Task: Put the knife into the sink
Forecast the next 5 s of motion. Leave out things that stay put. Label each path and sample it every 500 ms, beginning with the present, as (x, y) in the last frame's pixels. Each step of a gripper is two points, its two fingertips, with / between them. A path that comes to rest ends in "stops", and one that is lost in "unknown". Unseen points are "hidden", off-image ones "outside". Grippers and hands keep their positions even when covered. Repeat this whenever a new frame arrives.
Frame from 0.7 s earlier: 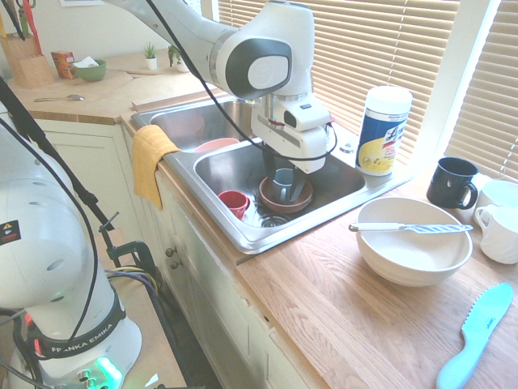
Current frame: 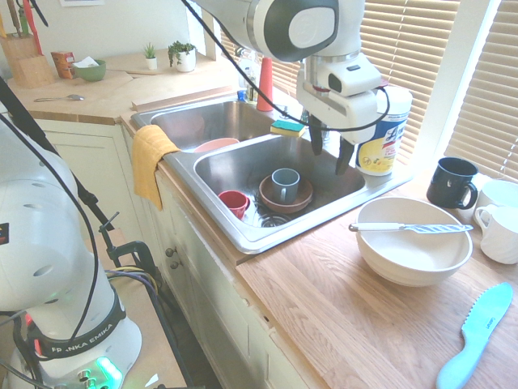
white-handled knife with blue patterned blade: (411, 228) (411, 228) (411, 228) (411, 228) (411, 228) (410, 205) (403, 180) (362, 187) (322, 194) (289, 203) (285, 218)
gripper: (344, 170)/(322, 151) (403, 209)/(381, 185) (391, 239)/(371, 211) (389, 242)/(371, 216) (386, 237)/(373, 218) (380, 228)/(374, 220) (380, 181)/(378, 179) (323, 145)/(321, 144) (289, 178)/(287, 176) (276, 206)/(275, 204) (279, 219)/(277, 218)

